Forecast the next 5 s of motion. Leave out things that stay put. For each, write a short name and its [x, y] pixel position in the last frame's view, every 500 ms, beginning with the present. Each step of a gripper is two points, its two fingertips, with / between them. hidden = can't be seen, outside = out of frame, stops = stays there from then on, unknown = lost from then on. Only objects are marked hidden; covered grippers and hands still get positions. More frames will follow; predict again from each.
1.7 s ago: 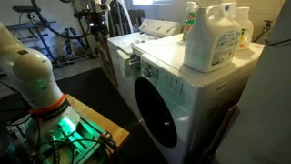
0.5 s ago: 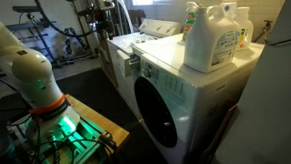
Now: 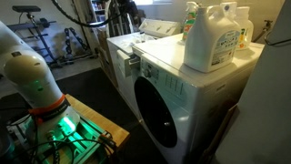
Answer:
gripper: [136, 24]/[129, 25] [163, 3]/[154, 5] [164, 3]/[155, 5] outside outside [226, 0]/[214, 2] [233, 1]/[220, 2] [235, 4]/[226, 4] [235, 4]/[227, 4] [235, 2]/[227, 4] outside

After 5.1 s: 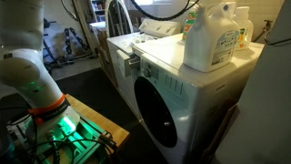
gripper: outside outside outside outside outside/[221, 0] [232, 2]/[221, 3] [233, 5]/[222, 6] [233, 8]/[224, 9] [232, 8]/[224, 8] [232, 7]/[224, 8] [233, 5]/[225, 6]

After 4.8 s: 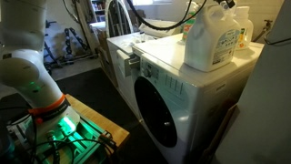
gripper: [233, 6]/[225, 7] [232, 3]/[224, 4] outside outside outside outside [231, 2]/[218, 5] [231, 7]/[218, 9] [229, 9]/[220, 10] stops

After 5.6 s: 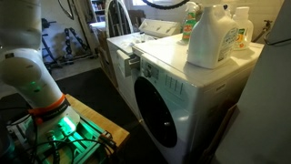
gripper: outside outside outside [198, 17]/[191, 18] [197, 32]/[192, 30] [197, 38]/[193, 36] [197, 39]/[193, 37] [197, 33]/[191, 32] [189, 13]/[181, 16] [173, 0]/[161, 5] outside/[137, 1]

